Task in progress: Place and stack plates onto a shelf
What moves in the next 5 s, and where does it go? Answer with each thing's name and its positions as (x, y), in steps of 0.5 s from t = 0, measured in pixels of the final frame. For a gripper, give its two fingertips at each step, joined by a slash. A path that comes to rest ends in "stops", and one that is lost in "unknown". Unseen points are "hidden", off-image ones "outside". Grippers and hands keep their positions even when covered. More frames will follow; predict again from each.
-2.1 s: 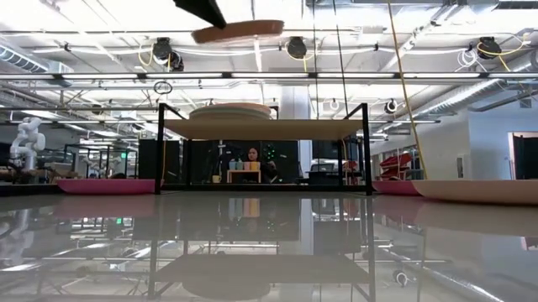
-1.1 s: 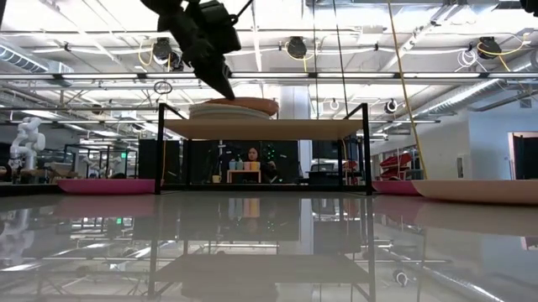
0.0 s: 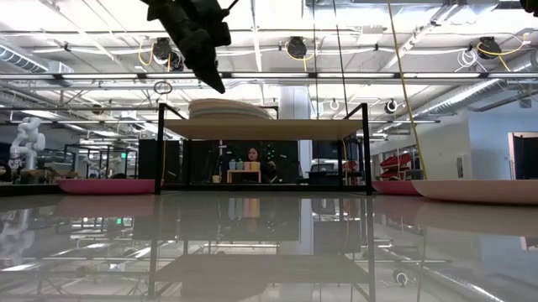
robot's left gripper: (223, 93)/(222, 91) (218, 69)/(217, 65) (186, 2)/outside (177, 42)/(176, 34) (213, 86)/(218, 82) (215, 100)/(215, 100) (216, 83)/(216, 83) (217, 79)/(217, 79) (214, 29)/(214, 28) (179, 21)/(179, 21) (166, 24)/(166, 24)
robot's right gripper: outside outside outside outside outside outside outside outside outside outside/(375, 1) (409, 100)/(407, 102)

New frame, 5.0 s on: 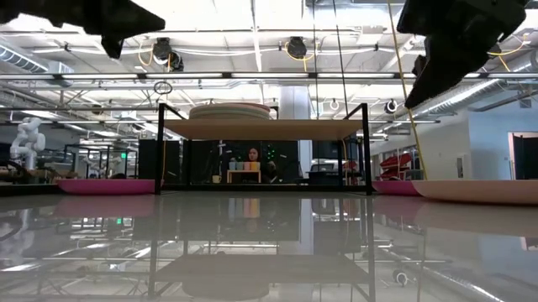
peach plate: (491, 191) (491, 191) (491, 191) (486, 191) (465, 188) (451, 167) (437, 147) (391, 185) (402, 202) (400, 171) (397, 140)
robot's left gripper: (166, 24)/(166, 24) (161, 29)/(161, 29) (158, 40)/(158, 40) (158, 40)/(158, 40) (158, 40)/(158, 40) (158, 41)/(158, 41) (158, 41)/(158, 41) (158, 47)/(158, 47) stops
robot's right gripper: (409, 100)/(407, 102) (431, 103)/(428, 106) (463, 137)/(455, 142) (489, 188)/(481, 188) (493, 170)/(492, 171) (394, 2)/(394, 2) (381, 11)/(381, 11) (436, 115)/(424, 128) (407, 140)/(390, 165) (409, 201)/(398, 213) (369, 150)/(369, 151)

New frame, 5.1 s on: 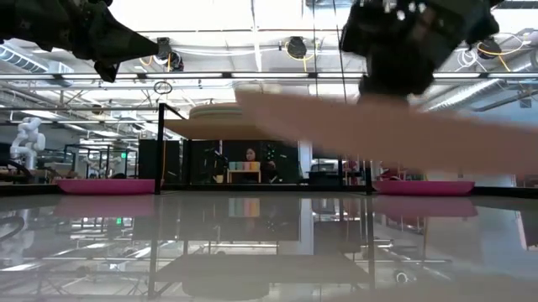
peach plate: (397, 134) (301, 54) (309, 74) (309, 98) (306, 111) stops
robot's left gripper: (160, 48)/(159, 48) (160, 47)/(160, 47) (160, 47)/(160, 47) (160, 47)/(160, 47) (160, 47)/(160, 47) (160, 48)/(160, 48) (153, 80)/(153, 80) (125, 108)/(125, 108) (118, 153)/(119, 156) (116, 181)/(117, 187) (110, 197)/(110, 197)
robot's right gripper: (354, 123)/(354, 123) (334, 32)/(334, 32) (332, 60)/(332, 60) (331, 97)/(331, 97) (332, 99)/(335, 99) (327, 90)/(331, 91) (315, 29)/(316, 33) (329, 3)/(328, 9) outside/(336, 5) (340, 7)/(337, 13) (342, 9)/(339, 15)

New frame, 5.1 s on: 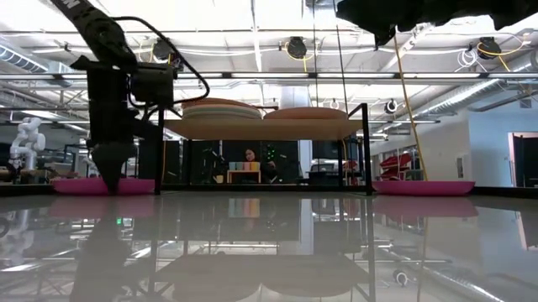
magenta plate: (105, 186) (110, 159) (232, 25) (283, 26) (296, 70) (306, 105) stops
robot's left gripper: (110, 193)/(110, 193) (108, 138)/(108, 137) outside (275, 20)/(275, 20) (294, 97)/(293, 98) (292, 99)/(291, 104) (285, 56)/(287, 64) outside outside (184, 21)/(177, 4) outside
robot's right gripper: (341, 7)/(339, 13) (341, 6)/(339, 13) outside outside outside outside outside outside outside outside (402, 42)/(401, 47)

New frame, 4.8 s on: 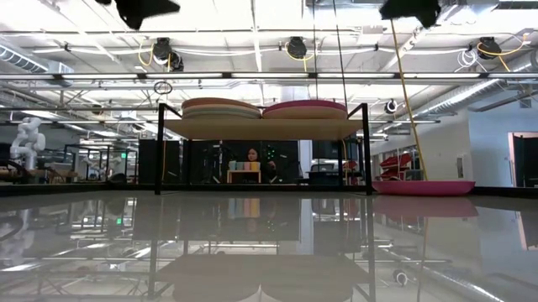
magenta plate: (423, 187) (423, 187) (423, 187) (423, 187) (426, 184) (430, 180) (398, 139) (376, 91) (354, 49) (326, 74) (313, 89)
robot's left gripper: (180, 9)/outside (169, 5)/outside outside outside outside stops
robot's right gripper: (384, 6)/(382, 13) (429, 97)/(429, 99) (428, 143)/(431, 142) (418, 172)/(423, 166) (433, 191)/(437, 186) (411, 173)/(411, 173) (378, 111)/(378, 111) (367, 60)/(367, 60) (348, 18)/(348, 18) (301, 47)/(301, 47) (300, 76)/(301, 76)

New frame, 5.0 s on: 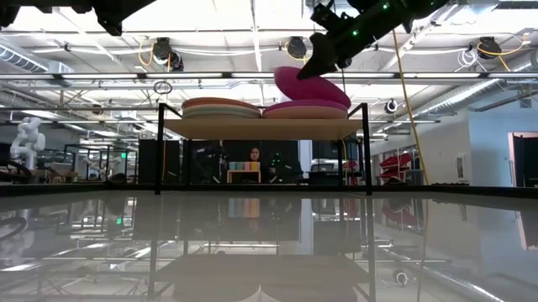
magenta plate: (313, 89) (310, 93) (306, 107) stops
cream plate: hidden hidden hidden hidden hidden hidden hidden (7, 80) (187, 32) (285, 34) (303, 64)
robot's left gripper: outside outside outside (156, 7)/outside (25, 123)/outside outside outside (21, 129)/(18, 128) (224, 36)/(225, 36) (265, 40)/(265, 39) (277, 83)/(277, 83)
robot's right gripper: (300, 76)/(301, 76) (296, 72)/(297, 72) (295, 72)/(298, 73) outside outside outside outside outside outside outside outside

